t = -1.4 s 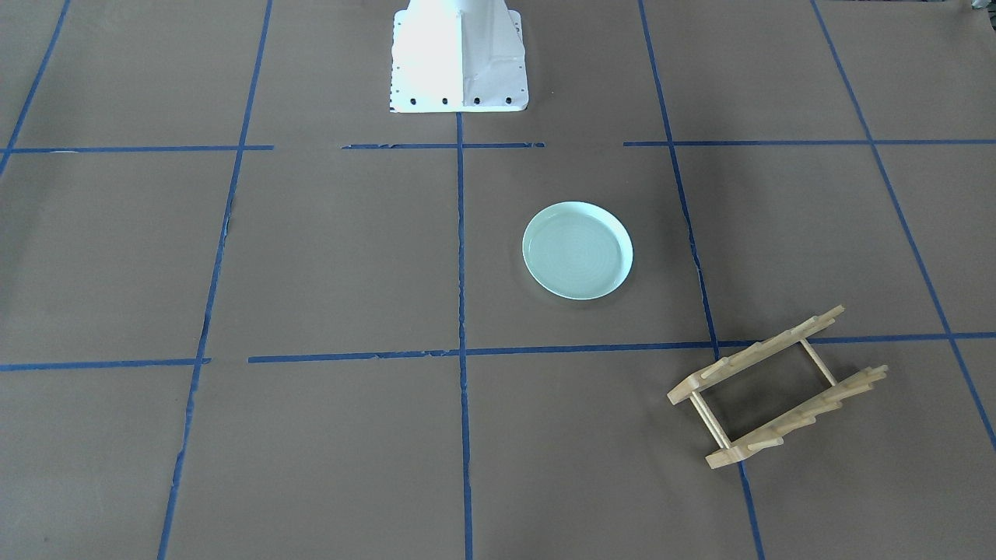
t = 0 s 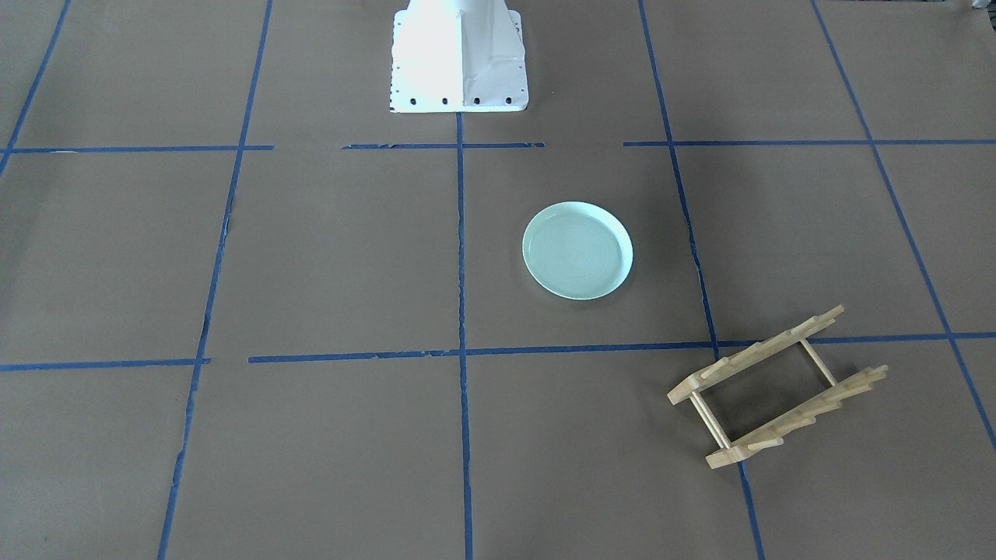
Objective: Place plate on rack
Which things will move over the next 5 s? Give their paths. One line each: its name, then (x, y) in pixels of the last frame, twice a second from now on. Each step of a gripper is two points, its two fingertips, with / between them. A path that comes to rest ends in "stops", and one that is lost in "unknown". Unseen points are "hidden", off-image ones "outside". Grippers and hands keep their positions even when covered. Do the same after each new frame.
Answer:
pale mint round plate: (577, 250) (577, 250) (577, 250) (577, 250) (581, 253) (584, 255) (587, 257) (595, 270) (616, 284) (739, 306) (788, 341)
robot's left gripper: outside (952, 197)/(897, 194) (763, 209)/(712, 220) (639, 240)/(587, 256) (570, 260)/(520, 275) (563, 271)/(520, 283) (548, 278)/(534, 282) (530, 274)/(528, 274) (556, 268)/(555, 268) (707, 288)/(705, 288) (817, 329)/(816, 328)

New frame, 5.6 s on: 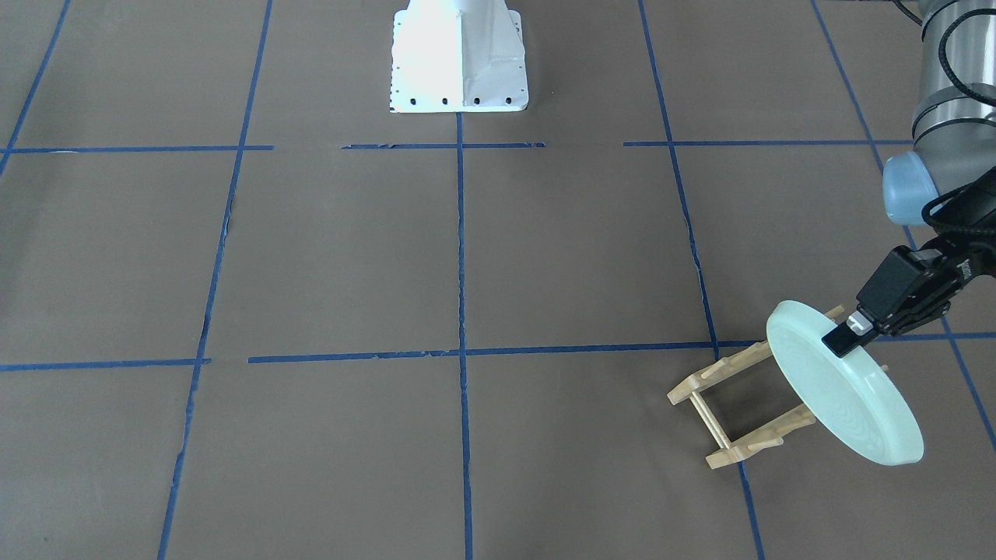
pale mint round plate: (845, 383) (825, 384) (807, 386) (803, 389) (798, 391) (792, 394) (777, 395) (773, 394) stops
robot's left gripper: (828, 350)/(827, 349) (812, 350)/(812, 350) (795, 350)/(794, 350) (790, 340)/(789, 339) (784, 347)/(784, 346) (779, 365)/(779, 364) (763, 368)/(762, 367) (762, 367)/(761, 367) (769, 372)/(758, 362) (801, 373)/(775, 348) (894, 366)/(861, 339)

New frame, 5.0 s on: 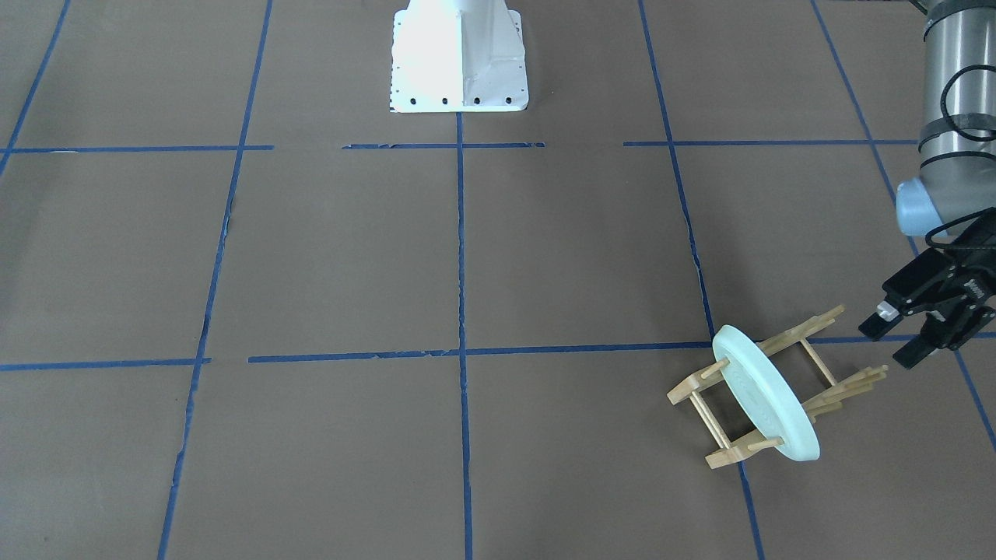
robot's left gripper: (901, 364)/(867, 336) outside/(961, 300) outside outside outside outside outside outside outside outside outside

